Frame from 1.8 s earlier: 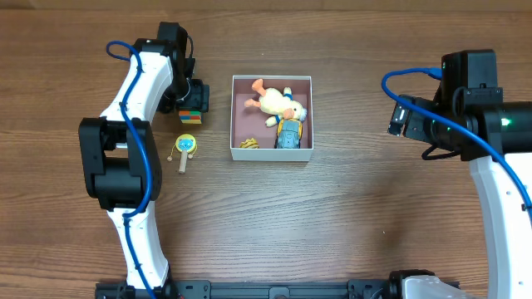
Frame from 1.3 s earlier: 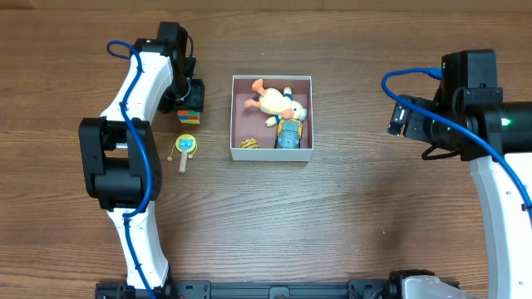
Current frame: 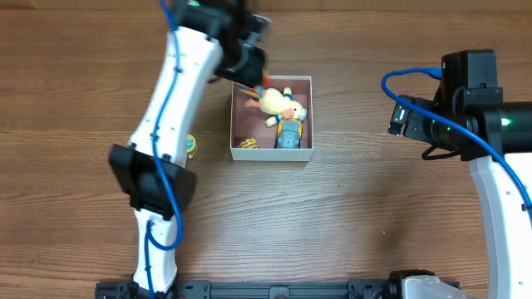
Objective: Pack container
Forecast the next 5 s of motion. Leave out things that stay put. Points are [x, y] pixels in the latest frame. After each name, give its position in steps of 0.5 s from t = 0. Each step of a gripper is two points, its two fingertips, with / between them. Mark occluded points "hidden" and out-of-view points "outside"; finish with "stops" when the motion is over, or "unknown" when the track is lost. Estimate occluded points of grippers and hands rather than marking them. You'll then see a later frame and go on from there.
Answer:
multicoloured puzzle cube: [252, 84] [258, 107] [256, 126] [261, 130] stops
left gripper: [239, 78]/[263, 86] [247, 99]/[270, 110] [245, 118]/[268, 127] [249, 124]/[274, 135] [244, 102]/[274, 116] [206, 81]/[244, 86] [165, 120]/[205, 120] [171, 148]/[212, 149] [169, 151]/[208, 152] [166, 155]/[204, 155] [166, 155]/[202, 156]

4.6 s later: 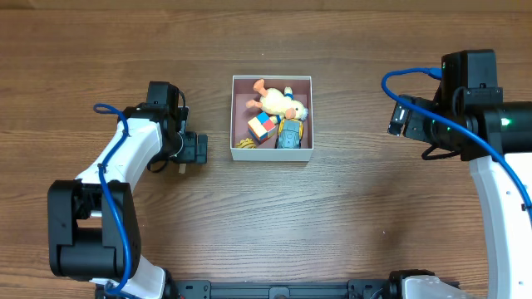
left gripper: [165, 155]/[203, 156] [166, 155]/[202, 156] [169, 155]/[200, 156] [172, 155]/[197, 156] [175, 155]/[193, 156] [176, 155]/[191, 156] [177, 148]/[192, 149] [178, 122]/[194, 123] [179, 148]/[196, 149] [180, 159]/[196, 159] [181, 159]/[196, 159]

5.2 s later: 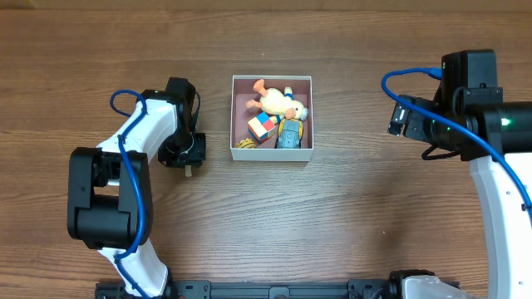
toy rattle drum with wooden handle: [188, 154] [188, 154] [188, 153] [189, 153] [187, 127] [217, 95] [263, 95] [280, 116] stops
left gripper: [181, 159]/[196, 159] [182, 161]/[195, 161] [183, 161]/[194, 161] [184, 160]/[193, 160] [184, 135]/[192, 135] [211, 104]/[220, 106] [248, 100]/[261, 104] [254, 108]/[278, 115] [224, 131]/[259, 137] [194, 154]/[240, 160] [173, 167]/[227, 175]

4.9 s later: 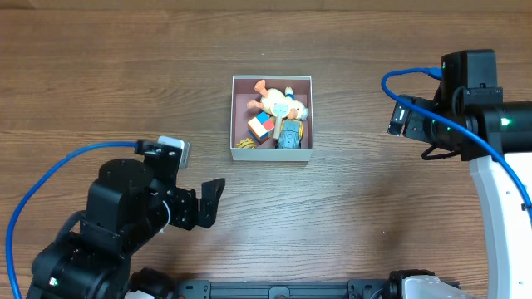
left gripper: [170, 172]/[224, 179] [173, 160]/[223, 173] [165, 157]/[212, 173] [152, 156]/[201, 169] [150, 159]/[198, 169] stops
right gripper: [392, 131]/[432, 141] [392, 131]/[432, 141] [392, 131]/[432, 141] [392, 131]/[432, 141] [392, 131]/[432, 141] [392, 131]/[432, 141] [394, 132]/[434, 142] [400, 134]/[442, 145] [430, 146]/[484, 157] [402, 154]/[448, 156] [392, 153]/[434, 153]

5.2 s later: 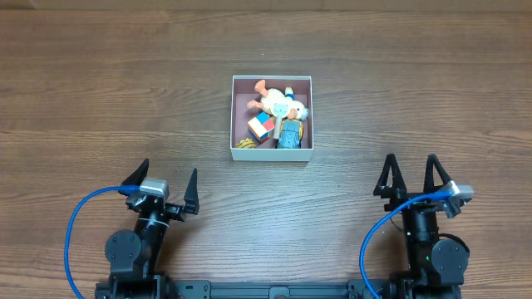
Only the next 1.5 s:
right gripper: [391, 154]/[432, 154] [388, 155]/[429, 157] [385, 157]/[425, 160] [383, 158]/[422, 162]

